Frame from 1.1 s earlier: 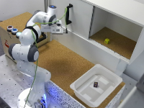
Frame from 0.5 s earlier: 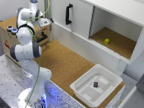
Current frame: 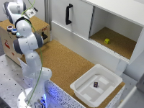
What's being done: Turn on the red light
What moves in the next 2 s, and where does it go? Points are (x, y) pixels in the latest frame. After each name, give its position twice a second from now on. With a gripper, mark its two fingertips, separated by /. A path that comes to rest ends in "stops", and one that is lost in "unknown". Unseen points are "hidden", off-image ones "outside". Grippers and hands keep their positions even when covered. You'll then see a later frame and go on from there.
gripper: (22, 19)/(16, 23) (15, 17)/(11, 22) (13, 19)/(10, 23) (11, 22)/(11, 22) (11, 23)/(11, 23)

